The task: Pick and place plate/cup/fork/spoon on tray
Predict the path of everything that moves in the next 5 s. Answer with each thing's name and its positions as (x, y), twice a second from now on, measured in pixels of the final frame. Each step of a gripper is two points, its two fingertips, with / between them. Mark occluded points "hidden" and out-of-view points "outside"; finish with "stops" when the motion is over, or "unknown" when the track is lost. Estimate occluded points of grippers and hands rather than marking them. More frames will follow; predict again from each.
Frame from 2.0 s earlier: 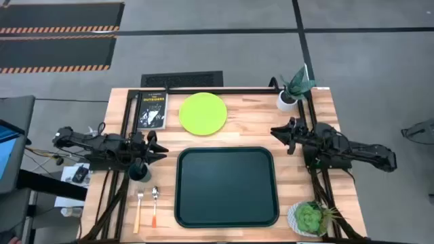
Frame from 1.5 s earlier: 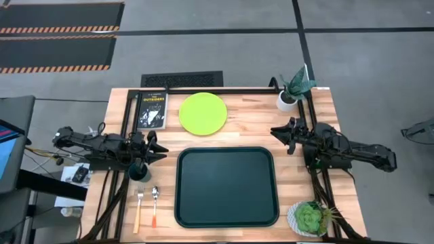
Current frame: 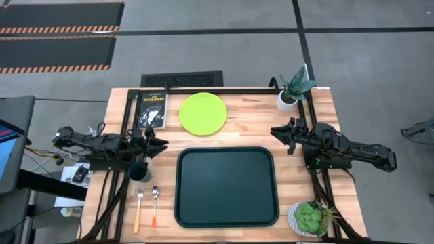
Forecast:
robot's left gripper: (169, 143)/(168, 147) (162, 128)/(160, 129) (146, 104)/(144, 107) (170, 101)/(172, 105) (171, 121)/(175, 129) (146, 139)/(154, 149) (138, 151)/(146, 161) (136, 153)/(142, 163) (138, 156)/(140, 167) (140, 161)/(140, 164) (143, 162)/(143, 162)
robot's right gripper: (270, 133)/(271, 129) (271, 132)/(271, 129) (280, 120)/(278, 118) (289, 112)/(289, 107) (275, 113)/(277, 103) (255, 126)/(259, 117) (246, 140)/(250, 131) stops

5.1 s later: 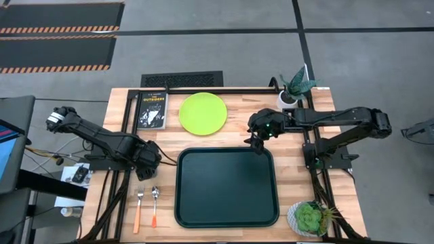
dark teal cup: (146, 170) (170, 159) (194, 138) (207, 141) (210, 140) (210, 136) (235, 127) (236, 146) (235, 150) stops
robot's left gripper: (144, 162)/(144, 162) (162, 151)/(162, 151) (185, 133)/(185, 133) (199, 134)/(199, 134) (202, 134)/(202, 134) (202, 129)/(203, 130) (197, 112)/(203, 118) (218, 125)/(222, 131) (220, 128)/(224, 133) (218, 129)/(223, 134) (217, 133)/(221, 135)
robot's right gripper: (243, 142)/(246, 132) (233, 138)/(235, 126) (220, 147)/(219, 128) (213, 150)/(212, 132) (212, 149)/(211, 134) (211, 145)/(211, 131) (231, 137)/(234, 126) (232, 156)/(236, 144) (230, 159)/(235, 148) stops

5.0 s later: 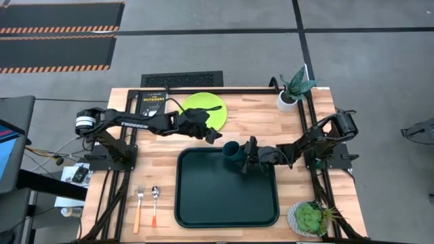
robot's left gripper: (217, 133)/(221, 135) (219, 140)/(223, 141) (224, 142)/(227, 143) (223, 145)/(224, 146) (222, 147)/(224, 148) (221, 147)/(222, 147) (221, 146)/(221, 146) (222, 144)/(222, 144) (226, 137)/(226, 137) (226, 142)/(226, 142) (229, 144)/(229, 144)
robot's right gripper: (230, 160)/(233, 149) (227, 158)/(230, 146) (227, 158)/(231, 146) (227, 159)/(230, 147) (227, 158)/(231, 146) (227, 158)/(231, 146) (225, 166)/(228, 153) (235, 162)/(239, 147) (259, 151)/(265, 137) (267, 147)/(274, 134) (267, 147)/(274, 134)

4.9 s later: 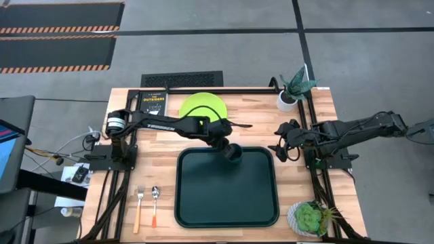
lime green plate: (203, 114) (203, 114) (203, 114) (203, 114) (203, 114) (203, 114) (203, 114) (207, 115) (209, 110) (208, 99) (212, 92)
robot's left gripper: (229, 145)/(229, 145) (227, 145)/(228, 147) (230, 139)/(233, 143) (193, 107)/(198, 111) (182, 107)/(187, 109) (177, 108)/(185, 108) (182, 116)/(189, 116) (186, 114)/(187, 114) (189, 108)/(189, 108) (187, 97)/(187, 97) (188, 88)/(188, 88)
robot's right gripper: (267, 147)/(274, 134) (268, 147)/(275, 134) (266, 147)/(273, 134) (260, 140)/(268, 129) (257, 142)/(265, 132) (252, 145)/(260, 134) (252, 146)/(259, 136) (252, 146)/(259, 136) (252, 146)/(259, 136) (252, 146)/(259, 135) (247, 124)/(256, 117)

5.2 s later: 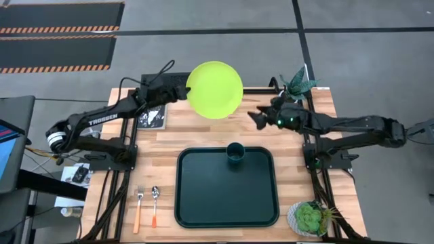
lime green plate: (214, 90) (223, 96) (224, 98) (224, 99) (225, 101) (225, 102) (226, 100) (245, 76) (253, 110) (260, 148) (266, 179)
robot's left gripper: (190, 89)/(190, 89) (197, 94)/(197, 94) (198, 96)/(198, 96) (198, 97)/(198, 97) (198, 97)/(198, 97) (199, 98)/(199, 98) (197, 96)/(198, 96) (196, 97)/(201, 98) stops
robot's right gripper: (247, 112)/(256, 107) (249, 101)/(258, 98) (249, 103)/(255, 100) (250, 102)/(254, 101) (249, 103)/(254, 100) (243, 106)/(244, 105) (245, 103)/(245, 103) (263, 84)/(263, 84) (276, 110)/(276, 110) (281, 144)/(281, 144) (281, 170)/(281, 170)

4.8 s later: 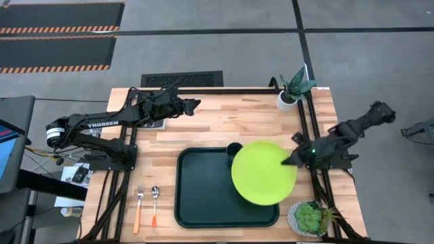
lime green plate: (264, 173) (268, 190) (257, 192) (249, 197) (250, 192) stops
robot's right gripper: (282, 164)/(282, 164) (284, 181)/(284, 181) (272, 183)/(272, 183) (264, 189)/(264, 189) (267, 185)/(267, 185) (267, 184)/(268, 184) (266, 185)/(268, 184) (267, 187)/(272, 187) (268, 189)/(274, 189) (271, 187)/(276, 185) (273, 185)/(279, 181)

